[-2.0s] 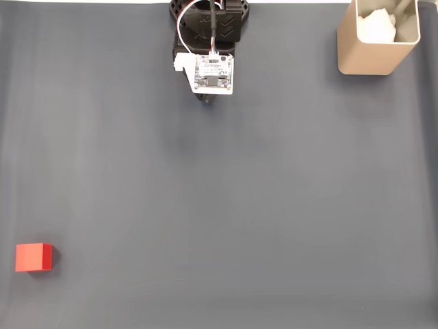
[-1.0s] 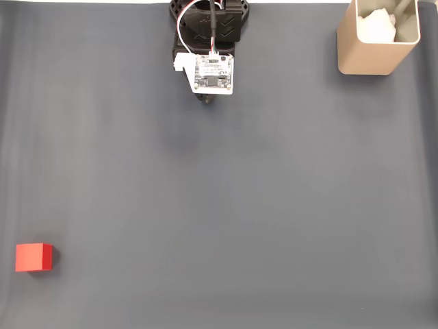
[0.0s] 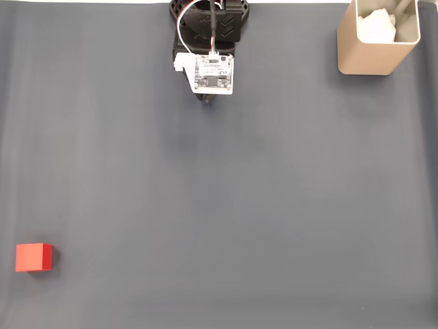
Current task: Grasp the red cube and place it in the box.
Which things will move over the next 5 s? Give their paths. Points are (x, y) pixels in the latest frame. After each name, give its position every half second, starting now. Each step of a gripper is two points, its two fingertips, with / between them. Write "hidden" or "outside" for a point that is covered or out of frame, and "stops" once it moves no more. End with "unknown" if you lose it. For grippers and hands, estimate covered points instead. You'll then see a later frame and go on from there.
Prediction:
black gripper: (201, 100)/(208, 103) (203, 106)/(209, 109) (205, 117)/(211, 119) (206, 128)/(212, 130) (200, 142)/(208, 145) (165, 162)/(173, 167) (85, 180)/(91, 186) (39, 195)/(48, 208) (26, 209)/(45, 228) (14, 220)/(44, 245) (9, 226)/(50, 257)

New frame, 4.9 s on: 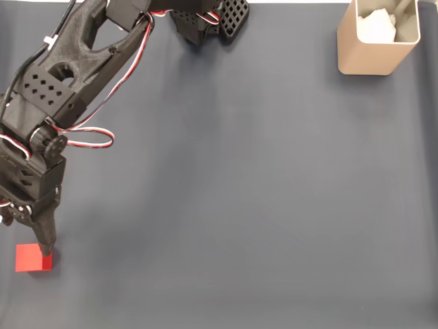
red cube: (34, 257) (34, 257) (34, 257) (34, 257) (33, 257) (28, 253) (20, 249) (17, 247) (26, 252) (32, 257) (32, 259)
black gripper: (8, 225)/(47, 256) (13, 230)/(63, 263) (9, 237)/(62, 273) (3, 244)/(53, 282) (10, 242)/(48, 280) (13, 237)/(40, 275) (7, 231)/(32, 267) (6, 229)/(33, 265) (18, 234)/(59, 273) (22, 241)/(71, 280) (10, 249)/(56, 287)

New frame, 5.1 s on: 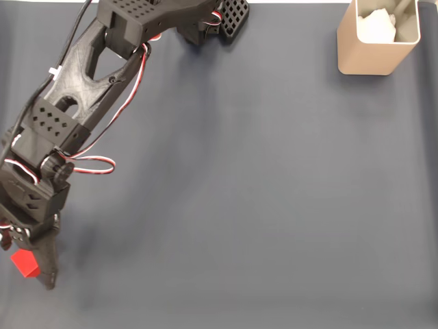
red cube: (32, 259) (32, 259) (32, 259) (29, 258) (28, 258) (28, 257) (27, 257) (27, 257) (24, 256) (24, 251) (45, 241)
black gripper: (5, 249)/(51, 289) (3, 245)/(45, 284) (12, 238)/(55, 273) (14, 240)/(47, 274) (16, 240)/(48, 273) (18, 239)/(50, 270) (20, 237)/(53, 268) (21, 237)/(52, 266) (20, 237)/(47, 265) (21, 236)/(48, 260) (37, 229)/(69, 251)

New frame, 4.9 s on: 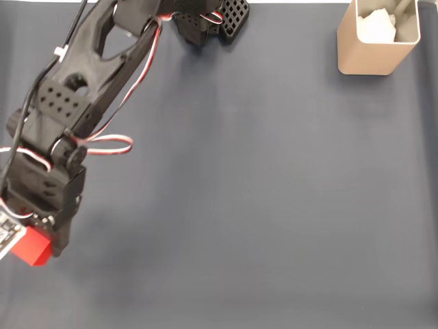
red cube: (31, 245) (101, 224) (215, 184) (307, 131) (367, 74) (395, 34) (402, 16) (407, 2) (408, 2) (411, 2) (409, 5)
black gripper: (24, 232)/(55, 256) (89, 217)/(125, 232) (196, 183)/(235, 182) (284, 138)/(318, 114) (344, 88)/(367, 53) (375, 53)/(385, 16) (383, 31)/(391, 7) (390, 14)/(397, 0) (393, 14)/(398, 0) (395, 16)/(401, 0) (400, 14)/(406, 0)

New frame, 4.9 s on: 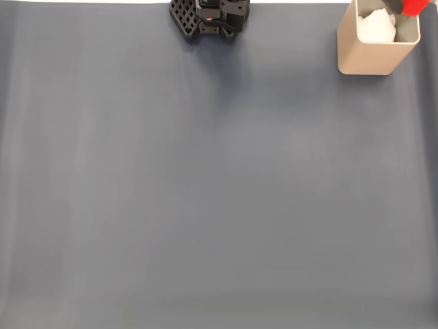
red cube: (415, 1) (382, 22) (369, 30) (369, 30) (369, 30) hidden hidden (369, 30) stops
black gripper: (400, 14)/(406, 0) (402, 13)/(406, 0) (404, 12)/(407, 0) (404, 17)/(408, 2) (400, 47)/(405, 36) (342, 122)/(349, 115) (269, 146)/(278, 144) (215, 153)/(225, 154) (198, 135)/(207, 137) (196, 126)/(204, 128) (196, 122)/(203, 124)

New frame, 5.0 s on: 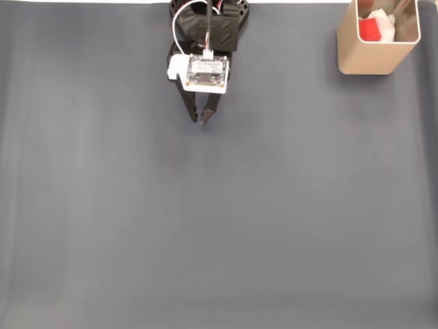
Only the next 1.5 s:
black gripper: (196, 122)/(203, 124) (199, 99)/(205, 102) stops

